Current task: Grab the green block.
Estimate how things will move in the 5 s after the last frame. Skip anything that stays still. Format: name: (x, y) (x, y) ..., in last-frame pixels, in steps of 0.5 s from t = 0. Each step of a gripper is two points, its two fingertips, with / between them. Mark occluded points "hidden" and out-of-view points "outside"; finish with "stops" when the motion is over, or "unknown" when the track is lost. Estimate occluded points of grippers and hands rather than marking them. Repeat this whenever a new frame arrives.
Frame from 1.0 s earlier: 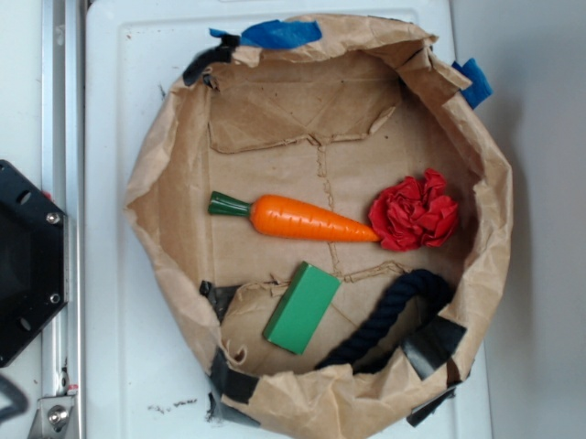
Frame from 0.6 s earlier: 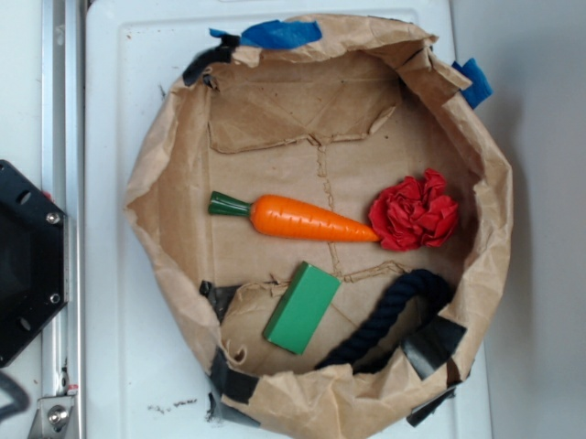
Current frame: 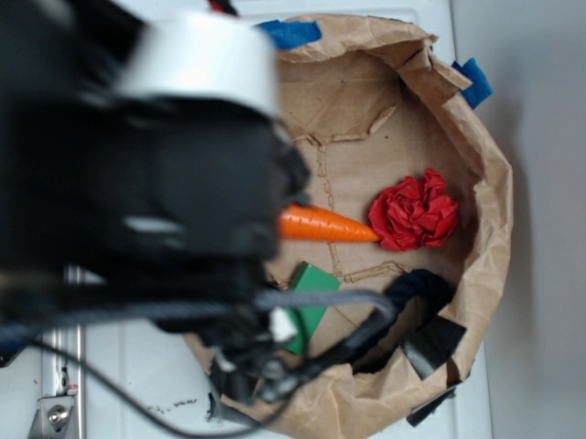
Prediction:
black robot gripper: (270, 197)/(266, 306) (308, 204)/(304, 314) (316, 206)/(311, 316) (327, 207)/(322, 315) (380, 210)/(374, 311) (306, 226)/(295, 322) (295, 238)/(284, 329) (324, 264)/(305, 352) (330, 284)/(304, 361) (322, 288)/(295, 359) (314, 289)/(290, 352)

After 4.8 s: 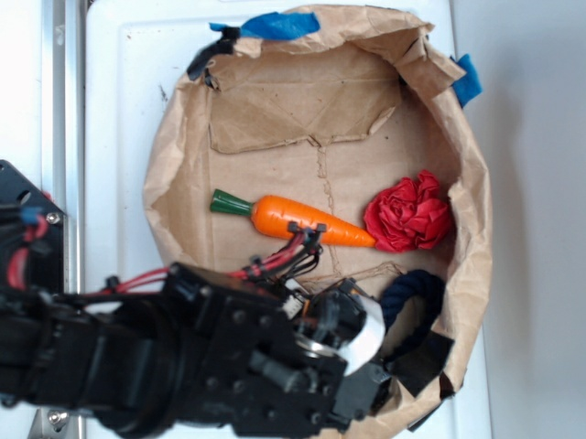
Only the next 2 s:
black robot gripper: (320, 293)/(295, 357) (304, 284)/(283, 346) (299, 279)/(279, 341) (310, 269)/(295, 332) (321, 260)/(310, 324)

